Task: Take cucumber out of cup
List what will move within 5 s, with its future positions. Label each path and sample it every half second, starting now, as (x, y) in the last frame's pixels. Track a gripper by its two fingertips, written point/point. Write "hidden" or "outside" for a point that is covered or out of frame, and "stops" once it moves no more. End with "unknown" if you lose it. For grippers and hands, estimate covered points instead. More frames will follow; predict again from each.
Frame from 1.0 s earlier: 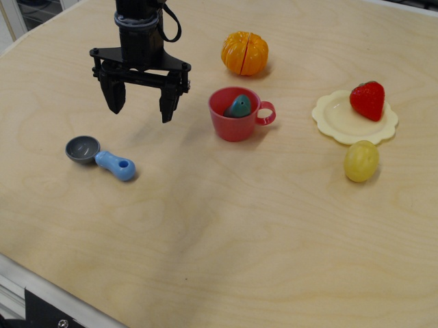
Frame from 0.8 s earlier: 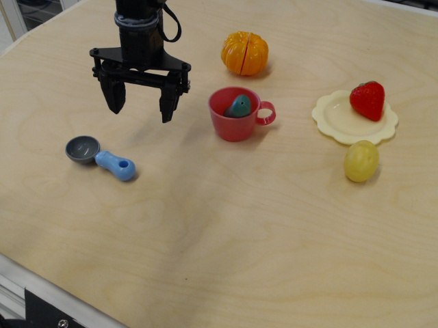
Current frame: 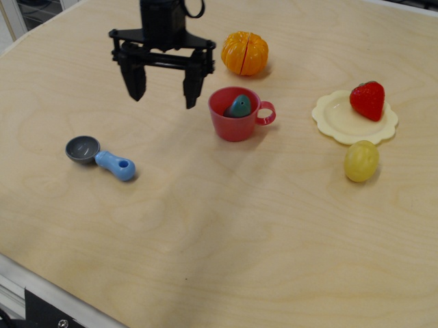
green toy cucumber: (235, 112) (235, 112) (235, 112) (236, 111) (237, 110) (236, 104) (236, 95) (239, 101) (242, 107) (253, 158) (270, 200)
black robot gripper: (137, 101)/(189, 109) (180, 94)/(231, 103) (221, 98)/(271, 111) (223, 104)/(264, 113) (229, 108)/(255, 114) (227, 104)/(251, 109) (226, 96)/(250, 100) (227, 104)/(251, 109) (228, 111)/(253, 117) (238, 162)/(263, 172) (254, 204)/(280, 217)

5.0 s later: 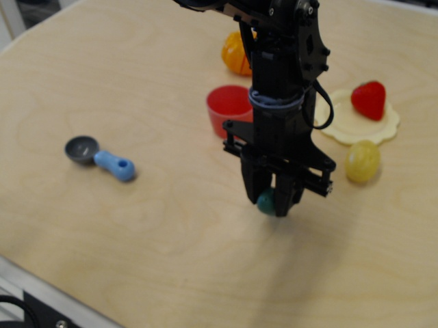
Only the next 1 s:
green toy cucumber: (270, 200) (285, 222) (283, 228)
black robot gripper: (254, 204)/(280, 217) (250, 225)/(273, 236) (242, 229)/(265, 239)

